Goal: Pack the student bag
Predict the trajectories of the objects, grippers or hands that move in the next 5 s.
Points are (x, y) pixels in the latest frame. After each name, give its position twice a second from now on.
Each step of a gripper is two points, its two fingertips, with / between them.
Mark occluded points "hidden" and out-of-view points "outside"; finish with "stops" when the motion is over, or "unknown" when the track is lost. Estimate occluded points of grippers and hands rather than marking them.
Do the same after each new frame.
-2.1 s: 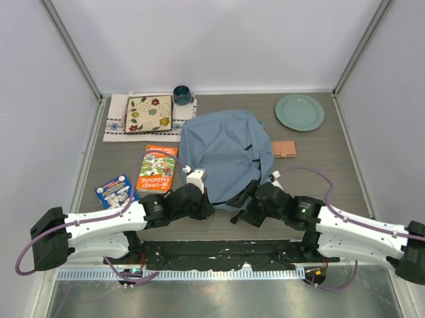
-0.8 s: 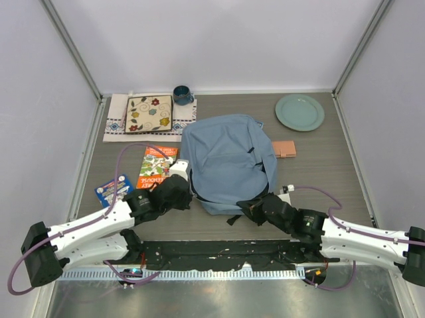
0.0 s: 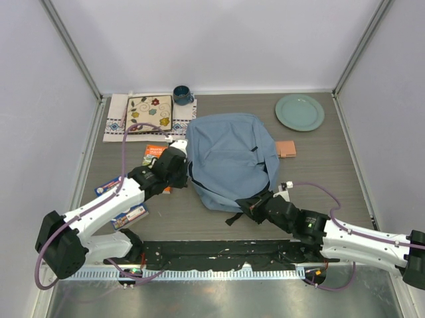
blue-grey backpack: (232, 162) (233, 163) (231, 163) (230, 163) (232, 164) (230, 164) (230, 168) (231, 168) (228, 169) (225, 170) (225, 171)
robot's left gripper: (184, 178)/(184, 178) (186, 184)/(186, 184) (186, 179)/(186, 179) (186, 181)/(186, 181) (192, 186)/(193, 186) (195, 189)/(195, 189) (189, 192)/(189, 192) (188, 182)/(188, 182) (181, 179)/(181, 179) (182, 182)/(182, 182) (182, 183)/(182, 183)
robot's right gripper: (237, 203)/(237, 203) (241, 205)/(241, 206) (241, 204)/(245, 211) (220, 191)/(225, 204) (202, 193)/(208, 209) (207, 198)/(208, 200) (216, 201)/(216, 201) (217, 201)/(217, 201) (215, 197)/(217, 206) (204, 193)/(207, 205) (193, 190)/(196, 203)

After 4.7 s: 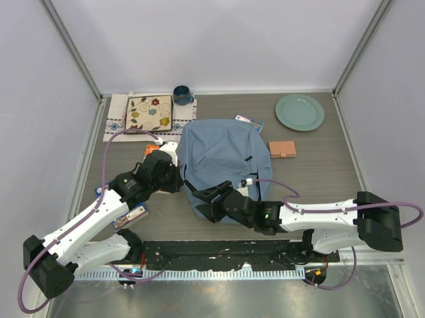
robot's left gripper: (182, 182)/(182, 182) (183, 187)/(183, 187) (188, 193)/(188, 193) (185, 191)/(185, 191) (187, 183)/(187, 183) (174, 178)/(187, 180) (154, 182)/(179, 181) (143, 186)/(168, 181) (118, 187)/(138, 172) (136, 171)/(155, 159) (165, 136)/(186, 129)
robot's right gripper: (194, 194)/(197, 206) (197, 183)/(199, 197) (198, 193)/(199, 197) (205, 196)/(205, 196) (210, 194)/(210, 194) (205, 180)/(209, 193) (243, 166)/(255, 177) (235, 185)/(254, 190) (190, 198)/(208, 194) (247, 146)/(268, 155) (262, 133)/(277, 143)

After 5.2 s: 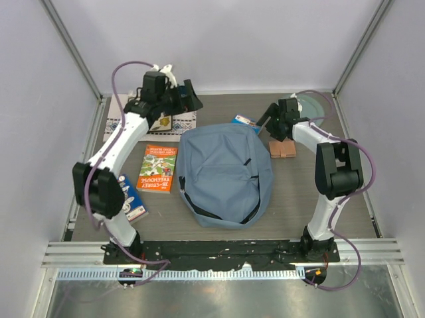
bright blue book with yellow spine: (242, 139) (242, 139) (243, 139) (245, 137) (246, 137) (248, 128) (258, 104) (259, 99) (254, 131) (250, 155) (249, 164)
robot's left gripper: (183, 110)/(203, 105) (209, 101)/(225, 97) (220, 120)/(235, 115) (232, 127)/(244, 124) (233, 127)/(243, 124) (225, 124)/(241, 121) (204, 93)/(223, 92) (190, 116)/(209, 115) (197, 143)/(212, 143) (219, 153)/(229, 155) (234, 151)/(240, 155)
robot's right gripper: (258, 124)/(271, 134) (255, 121)/(267, 131) (253, 127)/(264, 136) (254, 128)/(258, 132) (253, 127)/(256, 130) (256, 123)/(257, 124) (266, 96)/(267, 97) (277, 66)/(278, 68) (270, 113)/(271, 113) (265, 140)/(265, 141) (263, 149)/(263, 149)

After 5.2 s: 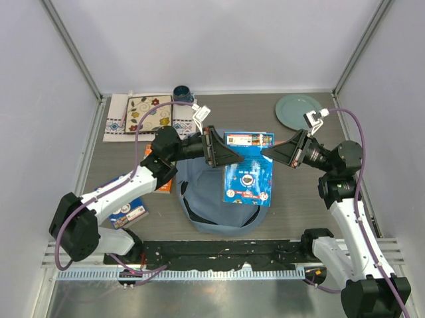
bright blue book with yellow spine: (248, 168) (232, 161) (214, 152) (221, 147) (225, 142) (224, 141) (222, 141) (244, 144) (270, 151) (272, 158) (273, 159)
robot's left gripper: (242, 154)/(244, 159) (235, 157)/(237, 158) (203, 143)/(206, 143) (212, 139)/(215, 138) (215, 135)/(217, 134) (214, 134)/(216, 133) (212, 135)/(213, 134) (202, 149)/(212, 146) (178, 195)/(197, 193) (178, 216)/(198, 214) (198, 199)/(199, 199)
robot's right gripper: (262, 151)/(262, 151) (265, 141)/(271, 145) (274, 171)/(279, 177) (268, 170)/(270, 180) (254, 169)/(257, 179) (230, 165)/(234, 173) (231, 154)/(231, 158) (246, 158)/(247, 160) (272, 165)/(275, 167) (273, 169)/(276, 171) (273, 169)/(275, 171)

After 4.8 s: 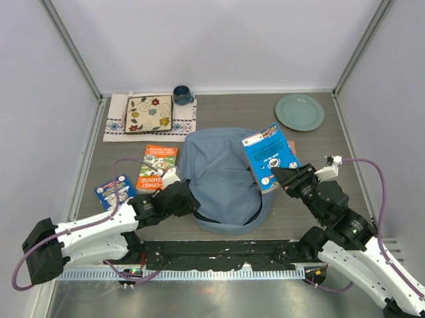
blue-grey backpack: (226, 180) (226, 172) (219, 162) (222, 157) stops
bright blue book with yellow spine: (272, 158) (275, 162) (278, 165) (287, 167) (290, 170) (290, 172) (293, 173) (294, 174) (293, 174) (290, 176) (277, 182)
robot's left gripper: (193, 205)/(199, 203) (197, 190)/(197, 190) (191, 181)/(192, 181) (191, 187)/(201, 175) (191, 167)/(213, 169) (216, 174)/(232, 188) (215, 188)/(229, 204) (214, 192)/(222, 201) (218, 193)/(218, 193) (216, 162)/(216, 162) (212, 146)/(212, 146)
robot's right gripper: (273, 169)/(275, 171) (275, 172)/(278, 174) (278, 175)/(282, 177) (288, 177)/(291, 180) (290, 181)/(293, 184) (291, 182)/(294, 185) (293, 184)/(296, 187) (293, 183)/(296, 187) (293, 183)/(296, 187) (292, 185)/(295, 188) (286, 188)/(289, 191)

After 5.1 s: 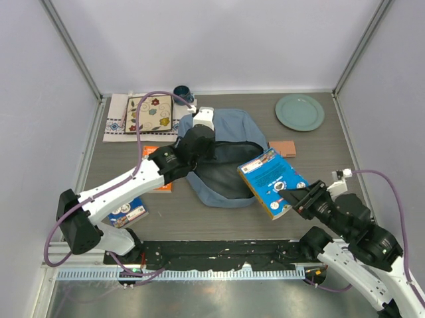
bright blue book with yellow spine: (274, 184) (251, 192) (244, 180) (236, 170) (229, 160) (226, 156) (227, 160) (226, 159) (223, 154) stops
robot's left gripper: (214, 145)/(214, 145) (218, 148)/(218, 148) (222, 158)/(222, 158) (227, 159)/(228, 159) (230, 161)/(230, 161) (222, 161)/(222, 162) (212, 163)/(212, 163) (212, 163)/(212, 163) (212, 162)/(212, 162) (228, 149)/(228, 150) (213, 163)/(215, 164)
robot's right gripper: (280, 192)/(282, 195) (257, 199)/(259, 202) (248, 186)/(249, 190) (240, 177)/(241, 181) (230, 164)/(232, 167) (225, 157)/(229, 164) (231, 162)/(239, 172) (235, 175)/(235, 177) (234, 167)/(237, 171) (238, 179)/(242, 185) (246, 169)/(250, 174)

